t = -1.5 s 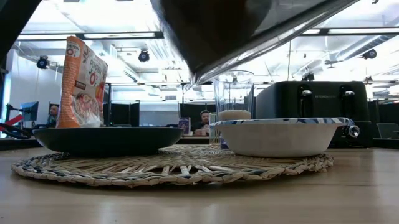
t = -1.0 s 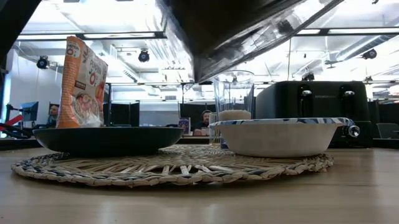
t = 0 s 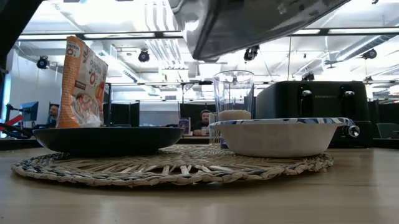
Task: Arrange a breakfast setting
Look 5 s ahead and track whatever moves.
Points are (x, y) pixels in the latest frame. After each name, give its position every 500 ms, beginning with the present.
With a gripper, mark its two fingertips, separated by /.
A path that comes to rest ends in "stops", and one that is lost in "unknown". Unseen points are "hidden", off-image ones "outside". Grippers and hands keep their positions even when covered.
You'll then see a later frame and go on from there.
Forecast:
clear plastic bag with bagel: (252, 6) (251, 4) (250, 3) (249, 1) hidden (290, 44) (299, 22) (302, 20) stops
robot's left gripper: outside outside outside outside outside (230, 23)/(230, 23) (232, 30)/(232, 30) (240, 26)/(240, 26) (239, 26)/(239, 26) (242, 23)/(242, 23) (242, 21)/(242, 21)

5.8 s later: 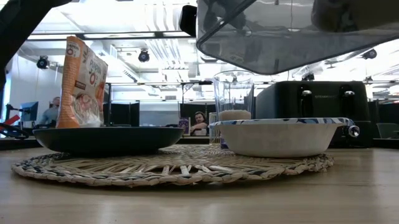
clear plastic bag with bagel: (299, 17) (301, 16) (303, 15) (306, 11) (309, 7) (309, 5) (309, 3) (315, 4) (358, 40) (388, 90) hidden
robot's left gripper: (238, 22)/(238, 22) (238, 22)/(238, 22) (247, 14)/(247, 14) (260, 0)/(260, 0) outside outside outside outside outside outside outside

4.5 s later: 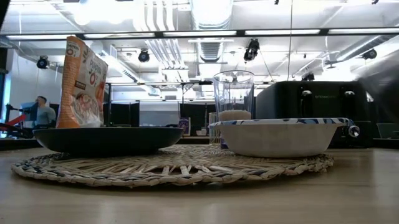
robot's left gripper: outside outside outside outside outside outside outside (64, 24)/(63, 19) (65, 42)/(66, 39) (83, 18)/(84, 13) outside

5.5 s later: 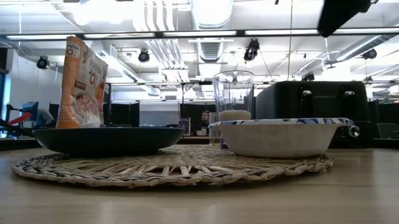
golden brown bagel half: hidden hidden hidden hidden hidden hidden hidden hidden hidden (279, 53) (234, 13)
robot's left gripper: outside (94, 1)/outside (101, 3)/outside (103, 7)/(105, 4) outside outside stops
robot's right gripper: (320, 33)/(324, 38) (316, 65)/(325, 66) (315, 80)/(324, 80) (302, 94)/(310, 92) (305, 85)/(313, 84) (307, 97)/(314, 95) (306, 94)/(312, 94) (308, 97)/(312, 96) (304, 86)/(305, 85) (280, 44)/(281, 45) (237, 1)/(237, 3)

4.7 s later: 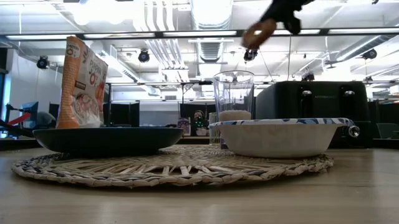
golden brown bagel half: (259, 34) (217, 0) (196, 43) (161, 67) (130, 93) (126, 99) (128, 103) hidden hidden hidden hidden
robot's right gripper: (261, 24)/(261, 26) outside (208, 24)/(207, 25) (174, 46)/(173, 46) (139, 70)/(139, 70) (138, 77)/(138, 77) (138, 78)/(137, 77) (140, 63)/(139, 62) (251, 63)/(250, 64) outside outside

